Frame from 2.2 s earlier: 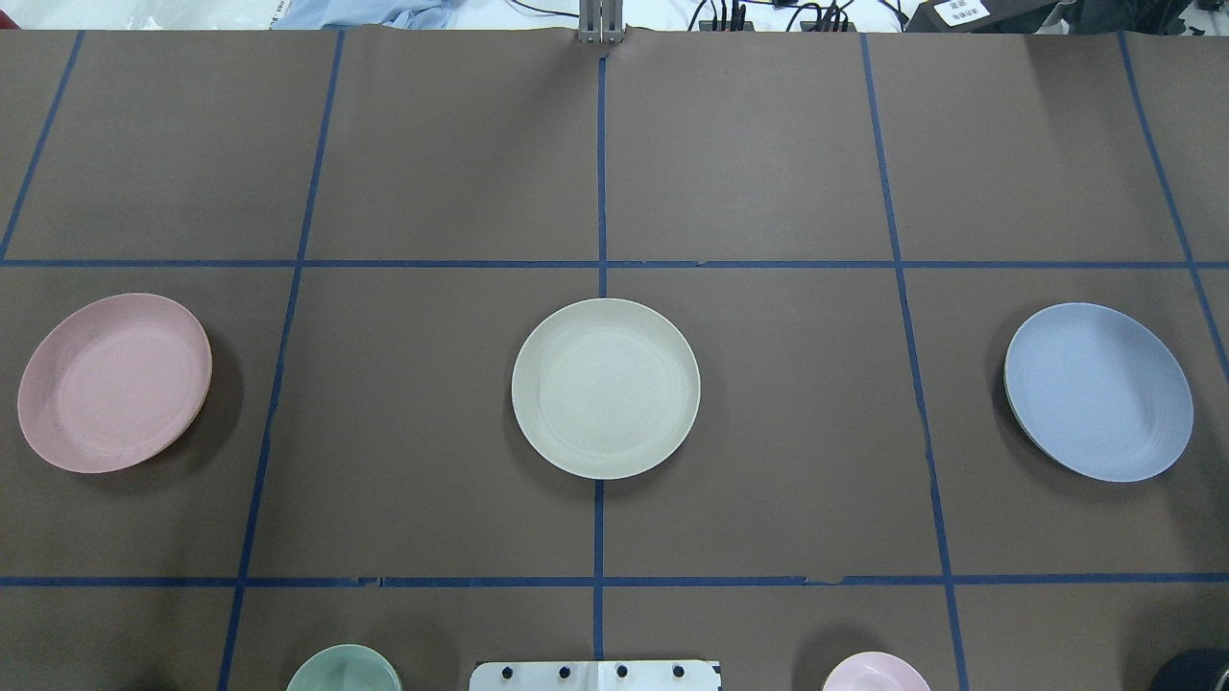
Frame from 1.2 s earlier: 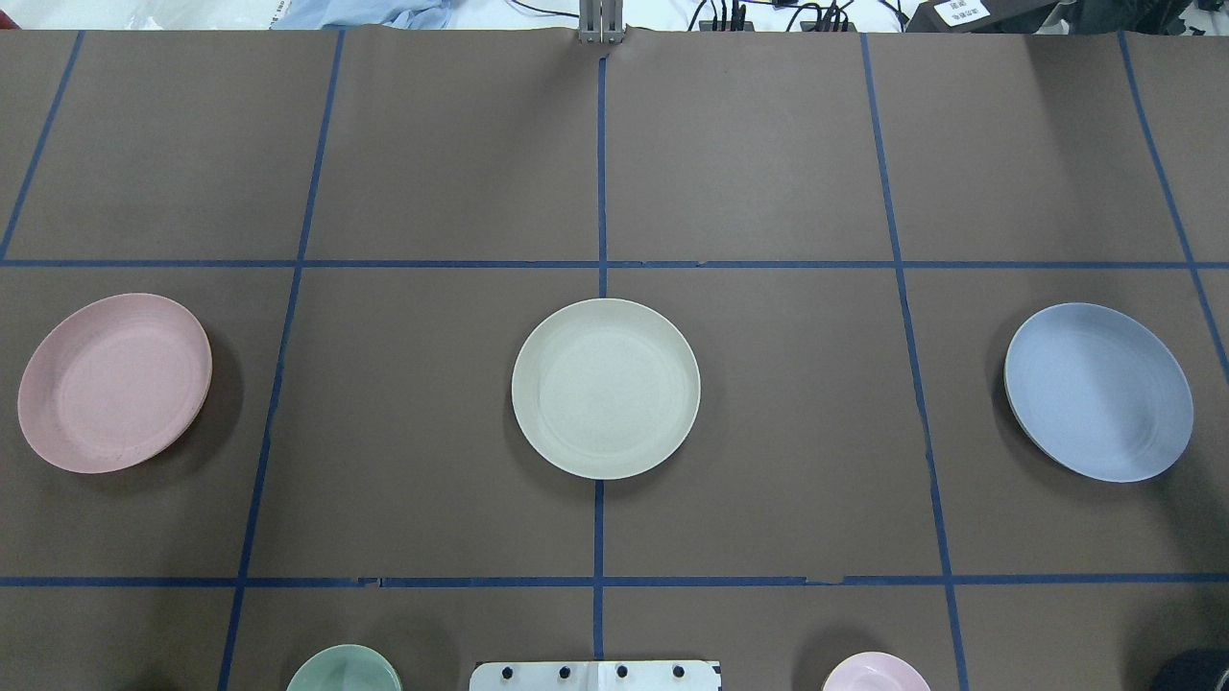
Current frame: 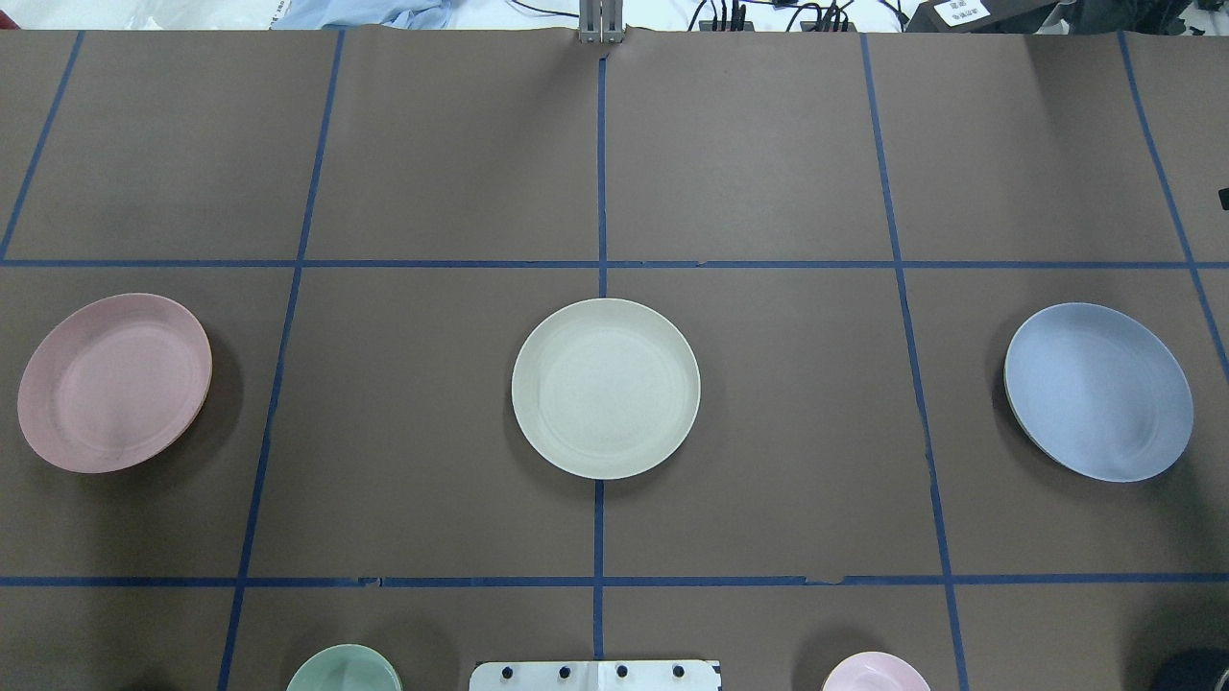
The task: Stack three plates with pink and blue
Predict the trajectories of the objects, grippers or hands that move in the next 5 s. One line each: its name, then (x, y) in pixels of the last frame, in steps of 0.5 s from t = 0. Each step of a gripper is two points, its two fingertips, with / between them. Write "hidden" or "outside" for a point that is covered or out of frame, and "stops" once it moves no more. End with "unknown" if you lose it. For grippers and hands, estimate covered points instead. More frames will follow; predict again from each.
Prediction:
pink plate: (115, 382) (115, 382) (119, 383) (127, 385) (137, 386) (157, 351) (233, 277) (435, 280) (571, 322) (614, 353) (618, 370)
robot's left gripper: outside outside (21, 342)/(75, 352) (56, 367)/(84, 373) (72, 368)/(79, 369) (67, 326)/(70, 327) (145, 235)/(148, 236) (362, 249)/(366, 249) (501, 309)/(504, 308) (527, 340)/(530, 339) (531, 355)/(535, 354)

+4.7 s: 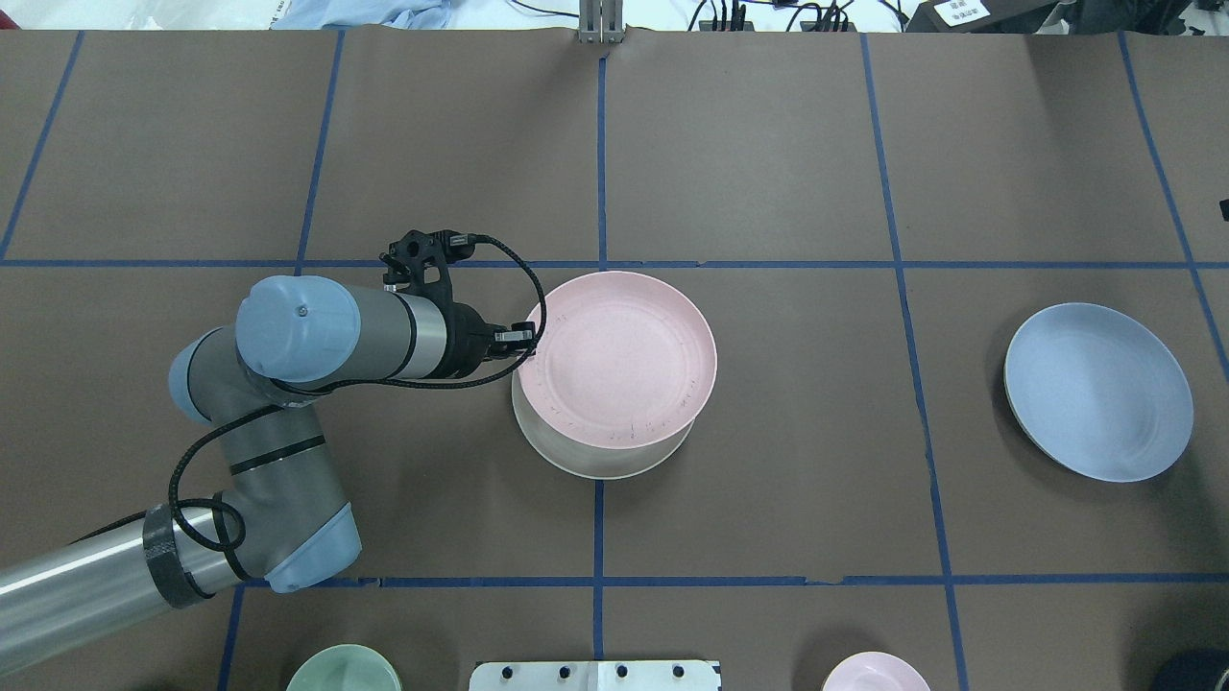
pink plate: (618, 361) (618, 374) (616, 382) stops
blue plate: (1098, 392) (1098, 392) (1098, 392) (1098, 392) (1098, 392) (1098, 392) (1098, 392) (1098, 392) (1114, 417) (1034, 361) (904, 270)
robot's left gripper: (529, 346)/(533, 345) (531, 358)/(535, 357) (524, 361)/(536, 360) (488, 357)/(542, 353) (373, 322)/(435, 335) (210, 227)/(268, 264) (149, 189)/(207, 234) stops
robot's right gripper: (1223, 191)/outside (1223, 191)/outside (1224, 191)/outside (1222, 191)/outside (1147, 219)/(1211, 210) (1132, 309)/(1196, 301) (1166, 363)/(1218, 356) (1175, 380)/(1211, 375) (1177, 382)/(1185, 381) (1116, 329)/(1120, 328) (999, 234)/(1002, 234)

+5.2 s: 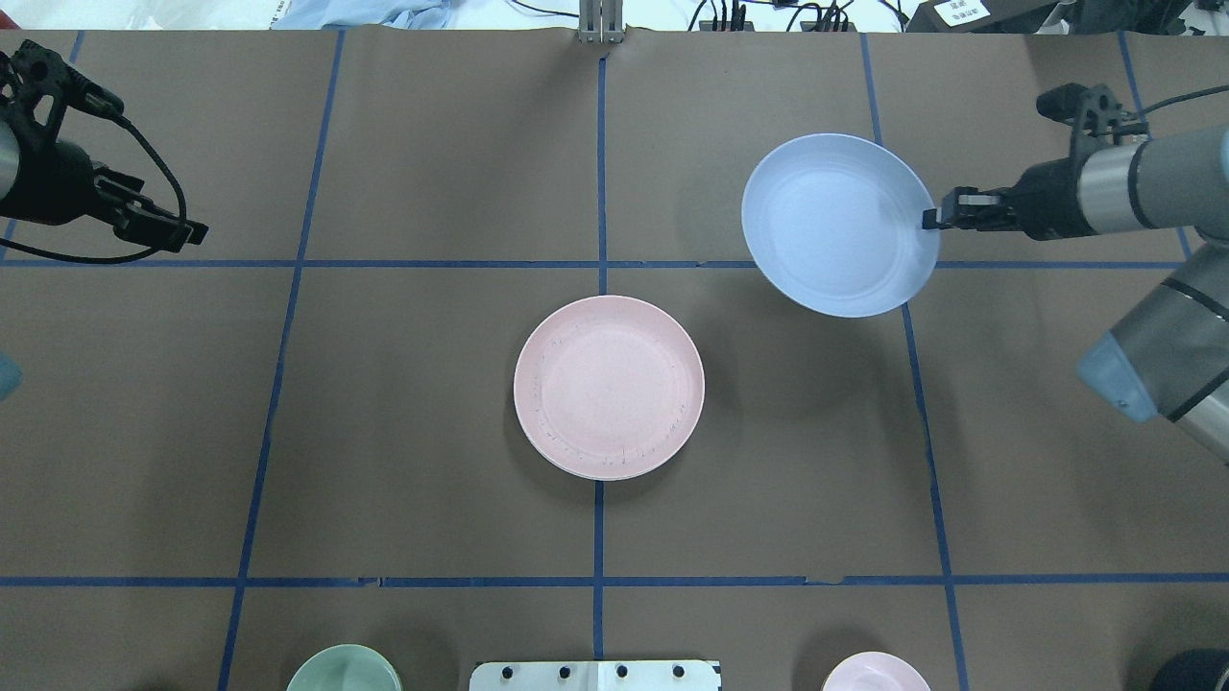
blue plate: (839, 225) (763, 278) (686, 331) (609, 384) stops
robot's left gripper: (143, 191)/(202, 234) (144, 193)/(203, 235) (147, 195)/(206, 236) (151, 194)/(210, 234) (150, 195)/(209, 235) (133, 210)/(193, 248) (53, 216)/(119, 247) outside outside outside outside
robot's right gripper: (923, 209)/(925, 210) (780, 245)/(783, 246) (715, 332)/(718, 332) (688, 357)/(699, 358) (657, 322)/(725, 330) (773, 239)/(849, 238) (963, 191)/(1040, 177) (1177, 208)/outside outside outside outside

